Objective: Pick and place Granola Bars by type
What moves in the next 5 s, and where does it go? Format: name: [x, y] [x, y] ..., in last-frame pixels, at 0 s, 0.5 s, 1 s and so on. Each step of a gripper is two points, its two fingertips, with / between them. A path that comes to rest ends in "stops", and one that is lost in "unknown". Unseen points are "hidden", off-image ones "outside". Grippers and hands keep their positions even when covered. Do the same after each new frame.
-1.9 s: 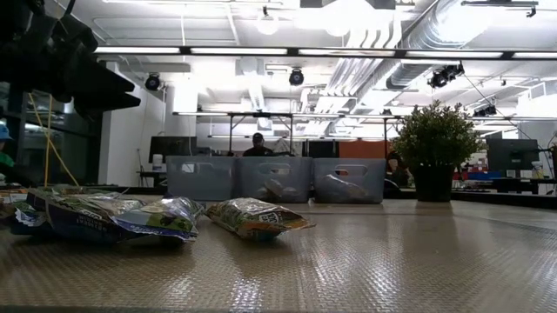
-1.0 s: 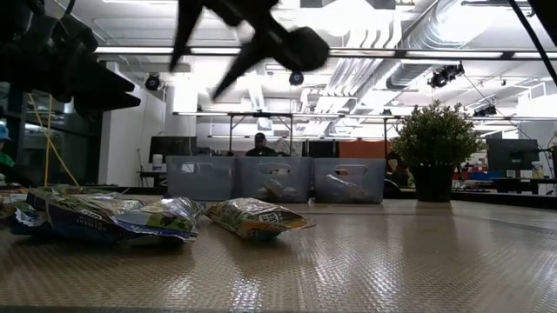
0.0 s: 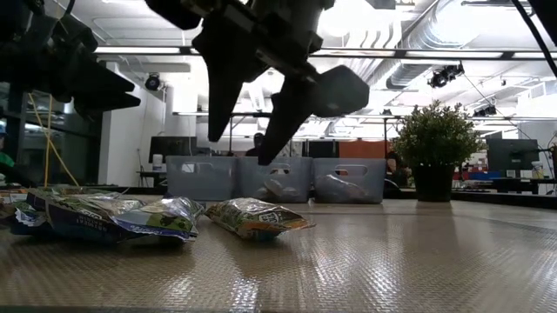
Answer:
orange granola bar: [257, 218] [257, 218] [257, 218] [257, 218] [257, 218] [258, 217] [258, 217] [257, 215] [242, 198] [205, 182] [89, 93]
blue and green granola bar: [162, 218] [162, 218] [162, 218] [162, 218] [162, 218] [162, 218] [162, 218] [162, 218] [176, 218] [181, 217] [181, 217]
robot's right gripper: [216, 134]/[259, 155] [205, 176]/[258, 194] [211, 179]/[262, 195] [196, 208]/[250, 223] [209, 222]/[259, 231] [228, 241]/[264, 245] [237, 243]/[263, 245] [230, 233]/[247, 235] [211, 190]/[226, 193] [193, 182]/[209, 186] [86, 109]/[103, 121]

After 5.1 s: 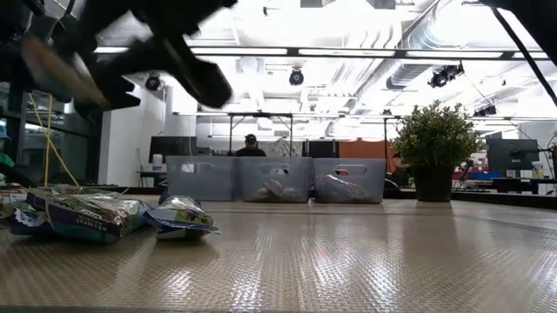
orange granola bar: [63, 71] hidden hidden hidden [263, 38] [283, 113] [289, 148] [288, 169] [285, 180] [285, 186] [285, 186]
robot's right gripper: [60, 70]/[76, 84] outside outside outside [268, 26]/[273, 27] [277, 114]/[281, 116] [284, 160]/[288, 162] [284, 163]/[288, 165] [274, 157]/[280, 161] [256, 120]/[267, 130] [289, 20]/[291, 26]

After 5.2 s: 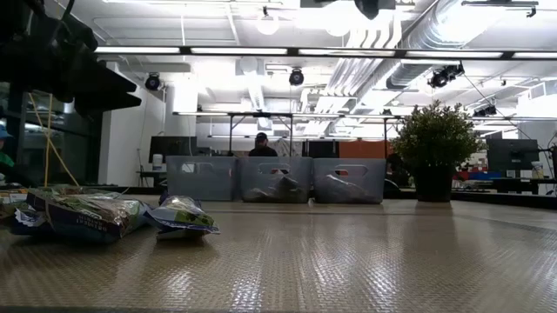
robot's left gripper: [142, 102]/[137, 89] [142, 102]/[137, 88] [141, 103]/[138, 88] [143, 97]/[139, 79] [143, 96]/[139, 78] [144, 95]/[143, 76] [127, 39]/[122, 17] [126, 12]/outside [109, 52]/[119, 41] [96, 101]/[114, 91] [40, 144]/[67, 126]
robot's right gripper: [311, 0]/[312, 1] outside outside outside outside [449, 8]/[449, 8] [437, 39]/[437, 39] [432, 47]/[432, 47] stops

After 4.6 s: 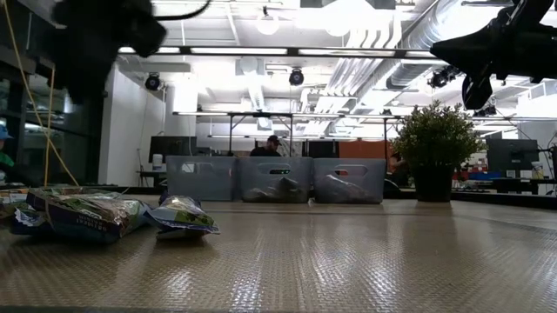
tan and orange granola bar: [44, 200] [44, 200] [44, 200] [44, 200] [44, 200] [43, 200] [42, 199] [43, 199] [96, 152] [162, 94] hidden
robot's left gripper: [81, 105]/[99, 96] [30, 157]/[61, 141] [41, 189]/[81, 171] [15, 223]/[56, 207] [6, 226]/[40, 213] [4, 224]/[29, 214] [17, 219]/[37, 209] [27, 217]/[43, 210] [57, 202]/[70, 196] [163, 102]/[171, 95] outside
robot's right gripper: [431, 48]/[431, 48] [431, 48]/[431, 48] [431, 50]/[431, 50] [429, 56]/[429, 56] stops

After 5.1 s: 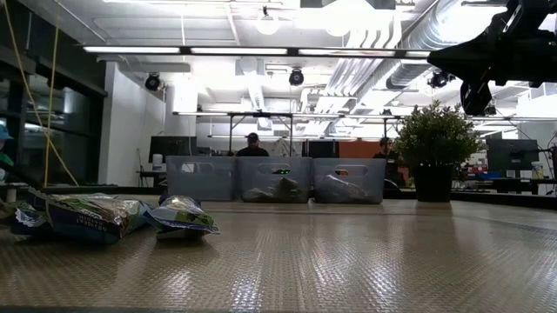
tan and orange granola bar: hidden hidden hidden hidden [227, 13] [238, 65] [249, 117] [259, 156] [266, 148] [273, 156] [275, 165]
robot's left gripper: outside outside outside outside outside [282, 80]/[286, 72] [275, 136]/[281, 132] [260, 157]/[267, 154] [267, 140]/[274, 138] [273, 158]/[280, 157] [273, 162]/[280, 161]

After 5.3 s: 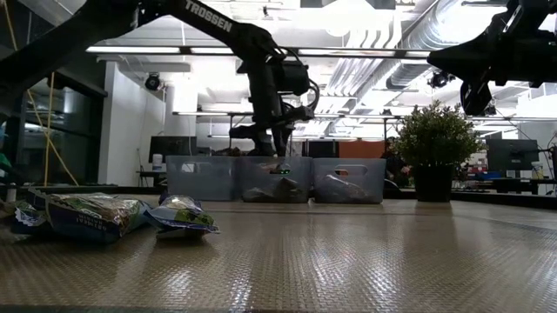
robot's left gripper: [276, 162]/[284, 160] [270, 159]/[289, 154] [267, 93]/[284, 86] [231, 2]/outside outside outside [117, 20]/[148, 2] [138, 53]/[178, 31] [191, 112]/[239, 87] [176, 149]/[229, 128] [181, 172]/[232, 154]

